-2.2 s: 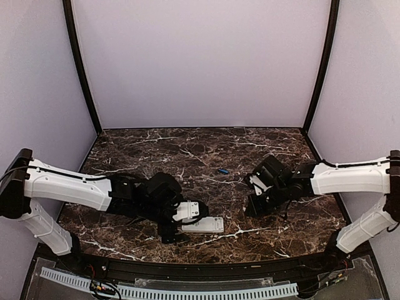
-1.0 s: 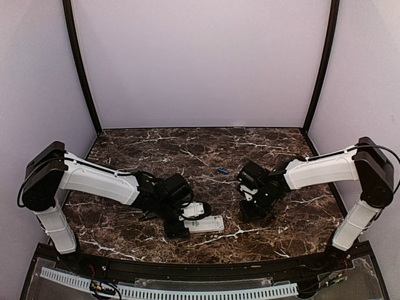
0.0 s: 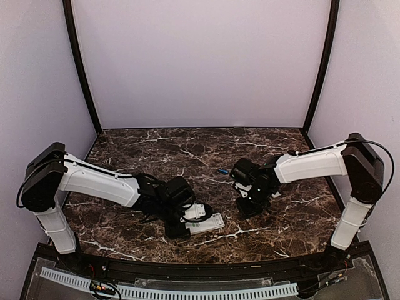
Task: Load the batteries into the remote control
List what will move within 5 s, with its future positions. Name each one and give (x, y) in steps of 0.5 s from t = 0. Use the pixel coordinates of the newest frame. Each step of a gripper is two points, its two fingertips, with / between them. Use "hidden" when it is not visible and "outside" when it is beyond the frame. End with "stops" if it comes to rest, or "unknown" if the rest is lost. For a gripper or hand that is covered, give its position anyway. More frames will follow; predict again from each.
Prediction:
small battery: hidden (231, 211) (222, 212) (218, 215) (220, 218) stops
robot's left gripper: (186, 220)/(189, 237) (189, 220)/(193, 237) (189, 221)/(195, 237) (189, 221)/(195, 238) (189, 221)/(195, 238) (189, 221)/(195, 237) (196, 221)/(201, 234) stops
robot's right gripper: (245, 217)/(246, 216) (235, 212)/(236, 212) (215, 209)/(216, 208) (213, 210)/(214, 209) (215, 211)/(216, 210) (215, 211)/(216, 211) (216, 212)/(217, 212) (218, 213)/(219, 212) (220, 214)/(221, 213) stops

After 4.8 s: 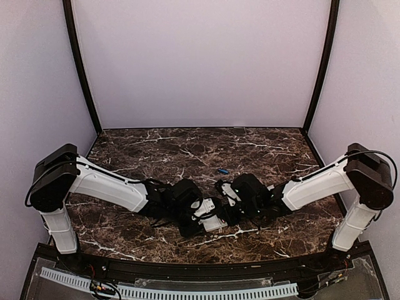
robot's left gripper: (198, 221)/(204, 233) (198, 221)/(204, 233) (199, 221)/(204, 233) (199, 221)/(204, 234) (199, 221)/(204, 234) (199, 221)/(204, 234) (199, 221)/(205, 234) (199, 221)/(205, 234) (197, 219)/(204, 234) (185, 222)/(193, 240) (183, 221)/(191, 238)
robot's right gripper: (220, 216)/(222, 214) (220, 215)/(223, 213) (223, 217)/(227, 215) (222, 207)/(225, 205) (218, 208)/(220, 207) (219, 210)/(221, 209) (220, 209)/(224, 208) (220, 213)/(226, 211) (219, 212)/(223, 210) (222, 213)/(226, 212) (219, 213)/(222, 212)

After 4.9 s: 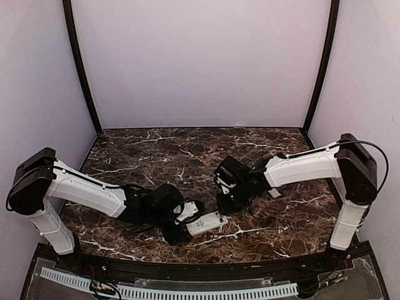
robot's left gripper: (183, 221)/(191, 239) (182, 221)/(190, 239) (182, 221)/(190, 238) (181, 219)/(190, 237) (182, 219)/(191, 237) (183, 221)/(191, 239) (184, 221)/(192, 239) (184, 221)/(193, 239) (180, 222)/(190, 240) (182, 222)/(192, 242) (189, 220)/(200, 239)
robot's right gripper: (220, 212)/(223, 211) (219, 215)/(221, 215) (219, 216)/(221, 216) (219, 212)/(220, 211) (235, 204)/(236, 203) (245, 209)/(247, 208) (241, 209)/(246, 206) (242, 208)/(243, 207) (243, 207)/(244, 206) (234, 196)/(236, 195) (227, 192)/(229, 192)

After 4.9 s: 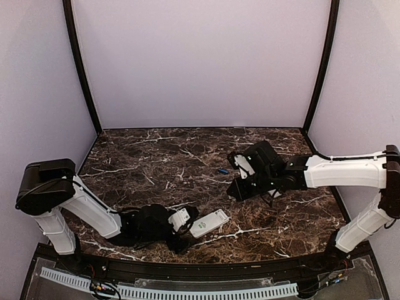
robot's left gripper: (188, 220)/(199, 240) (193, 223)/(200, 236) (194, 225)/(201, 237) (197, 225)/(203, 238) (198, 226)/(204, 238) (198, 226)/(204, 238) (197, 225)/(204, 238) (196, 227)/(204, 239) (191, 229)/(200, 240) (187, 230)/(196, 241) (186, 231)/(196, 242)
robot's right gripper: (228, 192)/(229, 191) (227, 197)/(228, 197) (219, 197)/(221, 196) (217, 208)/(218, 207) (218, 210)/(219, 209) (221, 213)/(222, 212) (222, 213)/(223, 211) (222, 214)/(222, 213) (216, 215)/(217, 214) stops

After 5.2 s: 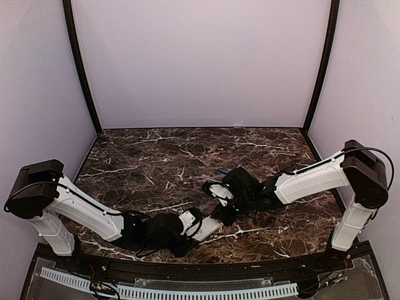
robot's right gripper: (213, 215)/(214, 214) (215, 216)/(216, 214) (216, 218)/(219, 215) (208, 208)/(211, 205) (205, 210)/(207, 208) (205, 213)/(206, 212) (208, 218)/(210, 216) stops

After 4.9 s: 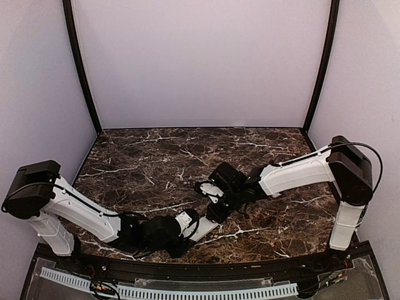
robot's right gripper: (208, 217)/(209, 216) (208, 217)/(210, 214) (209, 218)/(211, 215) (213, 220)/(218, 215) (213, 219)/(218, 214) (205, 207)/(208, 205) (203, 211)/(205, 209) (202, 214)/(204, 212) (203, 215)/(204, 214) (206, 217)/(207, 215) (205, 218)/(208, 215)

